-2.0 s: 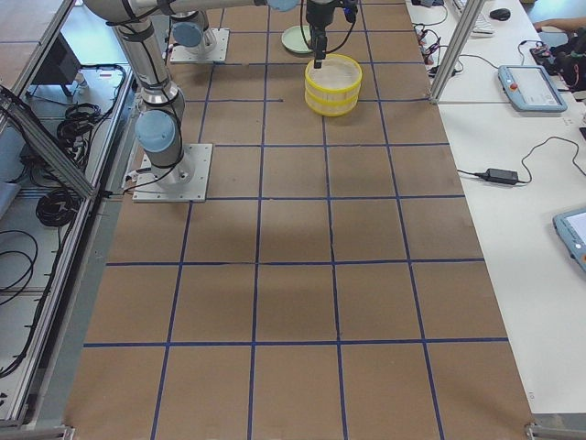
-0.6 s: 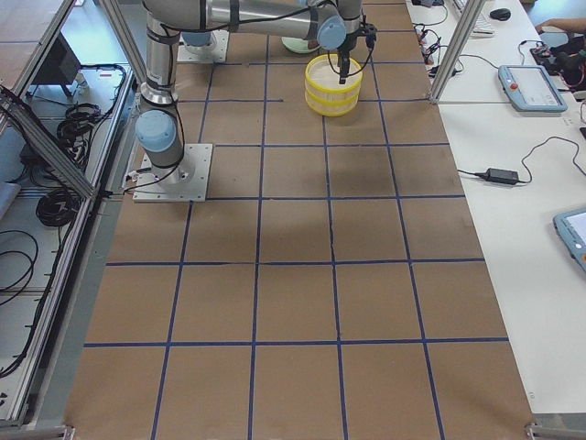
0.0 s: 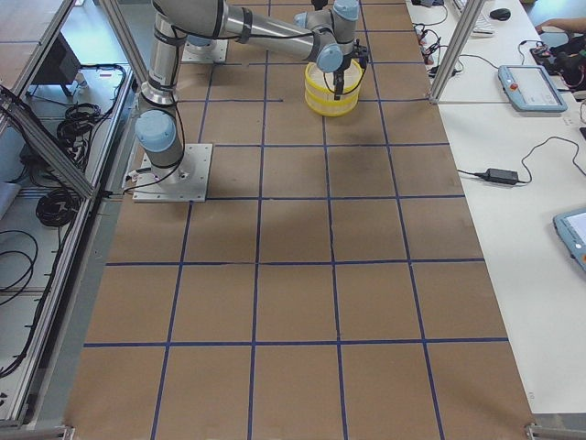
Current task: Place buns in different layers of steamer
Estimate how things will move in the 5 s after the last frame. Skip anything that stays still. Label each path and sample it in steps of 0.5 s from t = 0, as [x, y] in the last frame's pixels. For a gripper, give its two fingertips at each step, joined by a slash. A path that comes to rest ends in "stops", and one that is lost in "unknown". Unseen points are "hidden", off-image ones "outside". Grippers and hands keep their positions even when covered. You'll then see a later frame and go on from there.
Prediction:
yellow steamer layer: [333, 79] [333, 79] [336, 84] [340, 90] [339, 94] [335, 97] [331, 99] [333, 93] [335, 87] [344, 74] [344, 72]
robot's left gripper: [316, 21]/[316, 32] [317, 25]/[317, 35] [315, 25]/[315, 35] [314, 29]/[315, 32] [318, 25]/[318, 25] [324, 22]/[324, 22] [334, 51]/[334, 52] [337, 67]/[339, 69] [336, 39]/[339, 49] [317, 15]/[316, 26] [309, 21]/[309, 30]
robot's right gripper: [335, 85]/[336, 99] [334, 94]/[335, 99] [335, 91]/[335, 92] [342, 101]/[342, 102] [342, 116]/[342, 117] [337, 118]/[337, 120] [336, 119]/[336, 121] [336, 119]/[336, 120] [337, 106]/[337, 108] [342, 88]/[342, 90] [339, 87]/[339, 88]

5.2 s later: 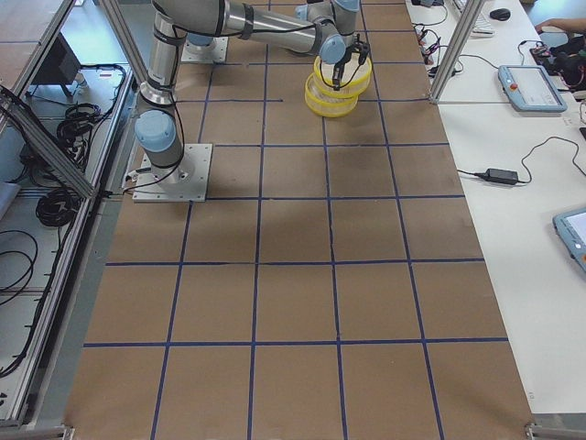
robot's left gripper: [310, 24]/[310, 33] [311, 30]/[313, 39] [312, 35]/[314, 42] [315, 38]/[316, 40] [322, 24]/[322, 25] [327, 27]/[328, 28] [338, 48]/[339, 48] [338, 51]/[346, 51] [333, 34]/[338, 38] outside/[312, 5] outside
robot's right gripper: [337, 88]/[337, 90] [333, 91]/[333, 93] [330, 93]/[329, 95] [328, 94]/[328, 96] [330, 90]/[328, 97] [336, 76]/[333, 93] [321, 62]/[320, 80] [320, 61]/[319, 79] [321, 58]/[320, 76] stops

